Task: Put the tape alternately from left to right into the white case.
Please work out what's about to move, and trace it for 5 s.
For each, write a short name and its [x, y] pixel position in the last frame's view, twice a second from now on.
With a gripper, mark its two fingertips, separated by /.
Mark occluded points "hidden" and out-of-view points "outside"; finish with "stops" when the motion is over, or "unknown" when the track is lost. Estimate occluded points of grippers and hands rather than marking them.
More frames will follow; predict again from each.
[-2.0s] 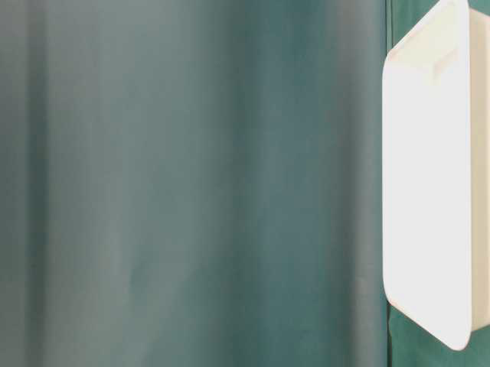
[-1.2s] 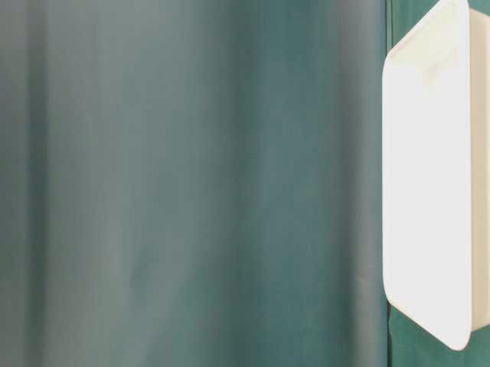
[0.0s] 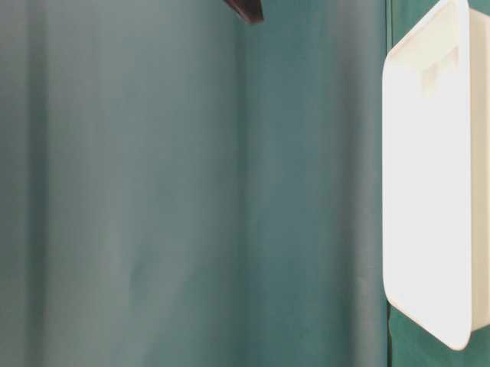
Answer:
robot's left gripper: outside [333, 341]/outside [368, 332]/outside [409, 326]/[447, 361] [417, 330]/[458, 365] stops
robot's right gripper: outside/[258, 21] [304, 43]/[294, 71] [340, 63]/[322, 86] [423, 49]/[395, 71] [447, 42]/[413, 67] [449, 40]/[414, 66] [465, 21]/[430, 56] outside/[467, 29] outside outside outside

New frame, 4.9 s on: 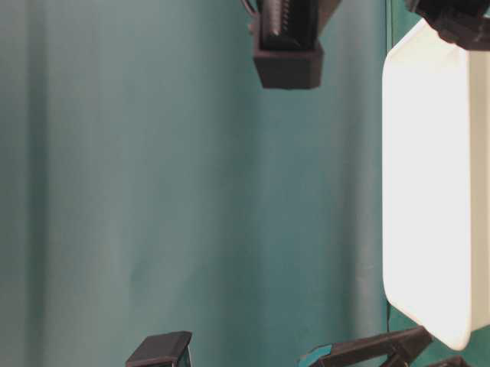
black tape roll: hidden hidden hidden hidden hidden hidden [452, 136] [404, 167] [394, 176] [396, 175] [401, 176]
robot's right gripper: outside outside outside outside outside outside [432, 146]/[429, 144] [391, 173]/[388, 170] [381, 180]/[379, 177] [384, 179]/[382, 176] [385, 179]/[383, 175]

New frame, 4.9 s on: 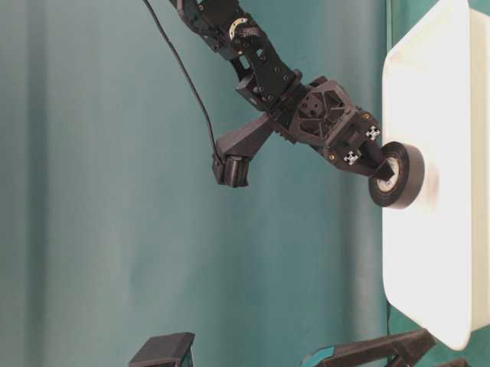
black tape roll: [397, 175] [419, 179] [428, 180] stops
robot's left gripper: [422, 334]/outside [421, 334]/outside [421, 333]/outside [421, 333]/outside [421, 334]/outside [421, 334]/outside [421, 333]/outside [434, 338]/outside [480, 349]/outside outside outside
robot's right gripper: [385, 179]/[382, 176] [394, 192]/[374, 164] [398, 191]/[378, 163] [405, 185]/[379, 163] [422, 162]/[388, 154] [472, 104]/[422, 122] [470, 80]/[420, 105] stops

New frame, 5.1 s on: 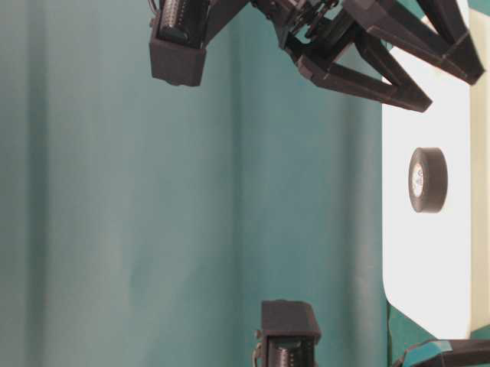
teal tape roll: hidden hidden hidden hidden hidden [464, 294] [445, 255] [422, 213] [421, 189] [424, 188] [443, 184]
robot's left gripper: outside outside outside outside outside [459, 320]/[471, 329] [411, 244]/[419, 244] [389, 208]/[397, 207] [393, 189]/[401, 186] [394, 188]/[402, 186] [382, 188]/[410, 179]
robot's right gripper: [474, 79]/[423, 105] [477, 78]/[425, 104] [476, 78]/[425, 105] [476, 78]/[424, 105] [477, 78]/[425, 105] [476, 79]/[424, 105] [477, 78]/[425, 105] [478, 77]/[426, 104] [486, 76]/[432, 103] stops

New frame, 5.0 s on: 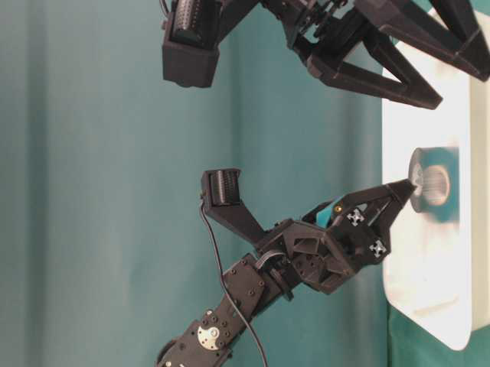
robot's left gripper: [385, 188]/[408, 180] [379, 189]/[415, 178] [378, 185]/[416, 177] [390, 207]/[438, 214] [404, 246]/[461, 275] [416, 301]/[469, 338] stops
robot's right gripper: [486, 75]/[433, 102] [487, 75]/[433, 102] [487, 75]/[433, 102] [487, 75]/[433, 102] [486, 76]/[432, 103] [486, 76]/[433, 103] [485, 77]/[432, 104] outside/[436, 113] outside outside outside

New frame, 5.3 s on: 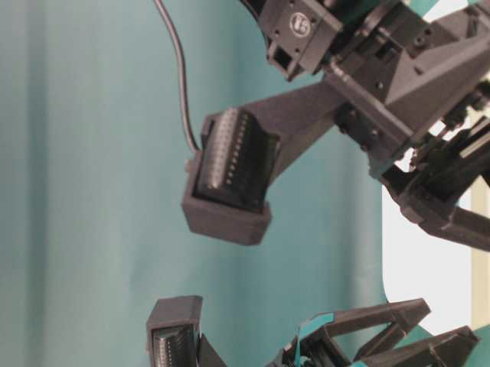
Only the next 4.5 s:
robot's right gripper: outside outside outside outside outside outside outside [468, 255]/[462, 252] [417, 252]/[413, 248] [392, 255]/[388, 251]

